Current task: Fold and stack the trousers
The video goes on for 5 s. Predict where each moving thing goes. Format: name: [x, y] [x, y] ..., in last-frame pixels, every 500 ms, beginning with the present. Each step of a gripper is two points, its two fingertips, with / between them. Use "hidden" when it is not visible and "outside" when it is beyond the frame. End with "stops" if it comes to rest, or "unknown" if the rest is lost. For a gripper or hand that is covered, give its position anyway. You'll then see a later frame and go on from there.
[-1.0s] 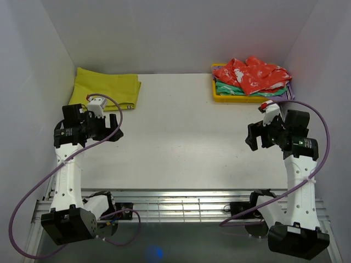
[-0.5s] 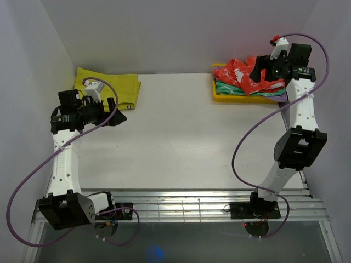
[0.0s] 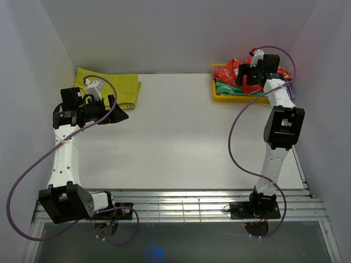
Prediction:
red and white tie-dye trousers: [252, 75] [250, 65] [247, 55] [240, 67] [226, 113] [227, 117] [229, 121] [199, 108] [178, 125] [172, 136] [172, 136]
robot's left gripper: [114, 117]/[128, 116] [117, 122]/[130, 119] [117, 121]/[129, 118] [113, 111]/[126, 109] [113, 103]/[126, 102] [153, 135]/[160, 147] [182, 140]/[188, 153] [184, 138]/[184, 138] [124, 88]/[124, 88] [118, 163]/[118, 163] [119, 159]/[119, 159]
robot's right gripper: [236, 81]/[250, 79] [233, 78]/[248, 76] [243, 72]/[244, 72] [266, 18]/[268, 17] [259, 21]/[260, 20] [237, 63]/[238, 63] [243, 67]/[244, 66] [248, 68]/[249, 68] [243, 81]/[244, 81] [245, 127]/[259, 125] [180, 133]/[189, 120]

